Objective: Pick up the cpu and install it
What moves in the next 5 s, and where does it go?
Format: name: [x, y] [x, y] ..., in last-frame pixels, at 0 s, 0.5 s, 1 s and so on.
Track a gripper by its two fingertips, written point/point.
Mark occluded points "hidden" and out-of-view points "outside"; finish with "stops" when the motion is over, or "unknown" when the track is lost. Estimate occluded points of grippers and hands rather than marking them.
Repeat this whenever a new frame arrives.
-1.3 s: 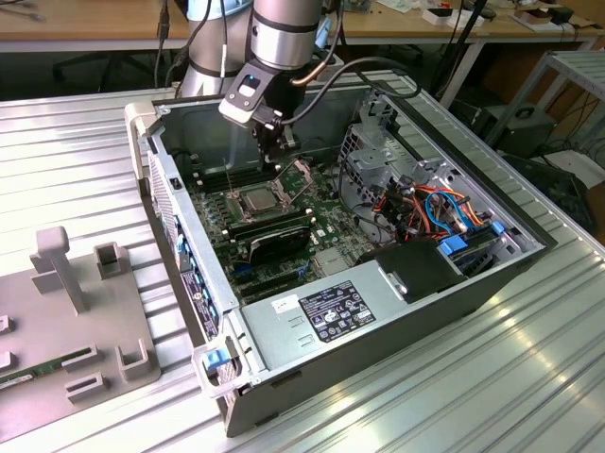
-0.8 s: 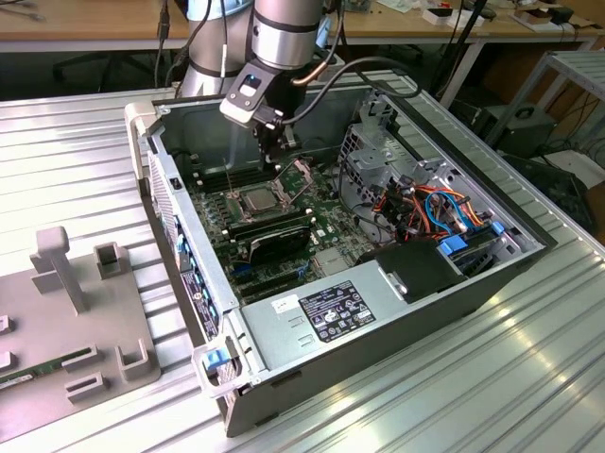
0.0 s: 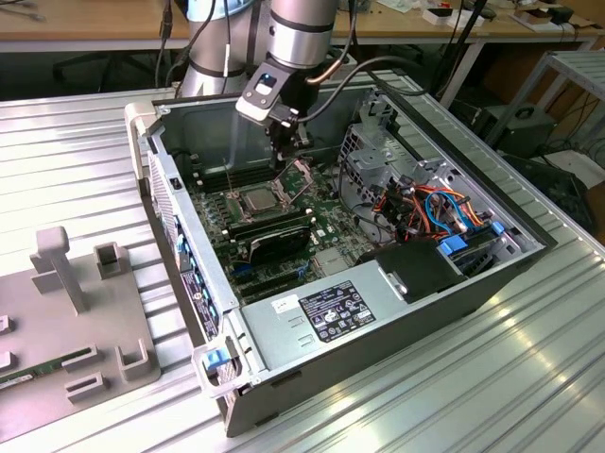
gripper: [279, 166]/[279, 166] [292, 164]/[292, 163] [303, 161]/[303, 161] [312, 160]/[312, 160] [316, 159]/[316, 159] [317, 160]/[317, 159] [317, 164]/[317, 164] [316, 168]/[316, 168] [315, 170]/[315, 170] [314, 170]/[314, 170] [309, 171]/[309, 171]

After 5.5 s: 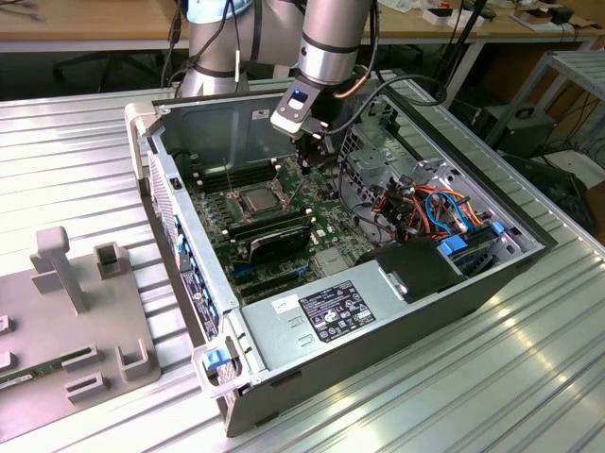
metal CPU socket retention bracket: [285, 178] [277, 185] [268, 192] [260, 198] stops
gripper: [301, 172]/[301, 172] [293, 174]/[293, 173] [289, 174]/[289, 174] [285, 175]/[285, 175] [285, 175]/[285, 175] [281, 177]/[281, 177] [278, 179]/[277, 179] [277, 179]/[277, 179] [272, 181]/[272, 180] stops

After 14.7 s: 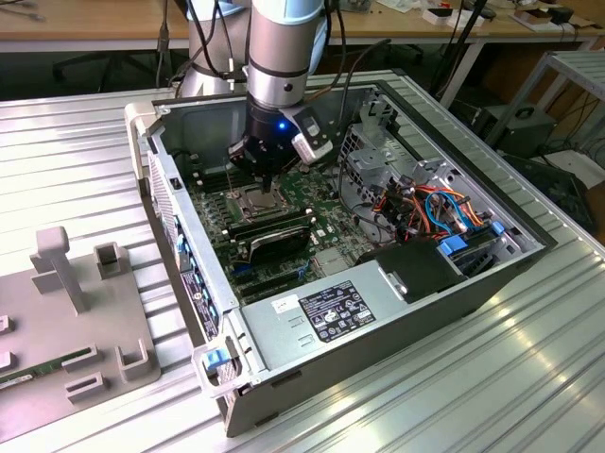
gripper: [265, 188]/[264, 188] [265, 188]/[264, 188] [262, 189]/[262, 189] [262, 189]/[262, 189] [262, 189]/[262, 189] [262, 189]/[261, 189] [259, 190]/[258, 190] [253, 192]/[253, 192] [250, 194]/[249, 194] [247, 198]/[247, 198] [247, 199]/[246, 199]

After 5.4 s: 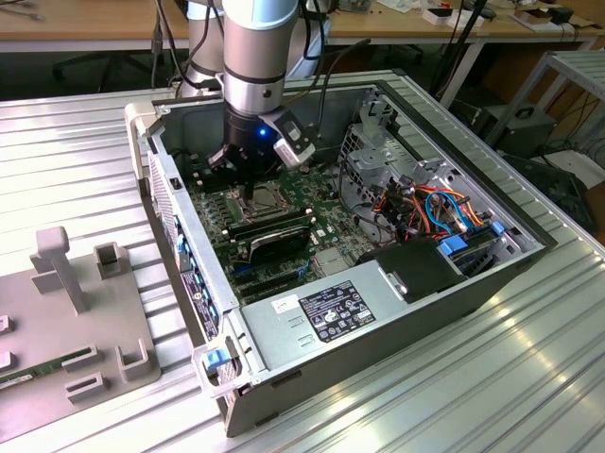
gripper: [247, 196]/[247, 196] [247, 194]/[247, 194] [254, 192]/[254, 192] [260, 191]/[260, 191] [261, 191]/[260, 191] [261, 191]/[260, 191] [260, 191]/[260, 191] [256, 192]/[256, 192] [251, 193]/[251, 193] stops

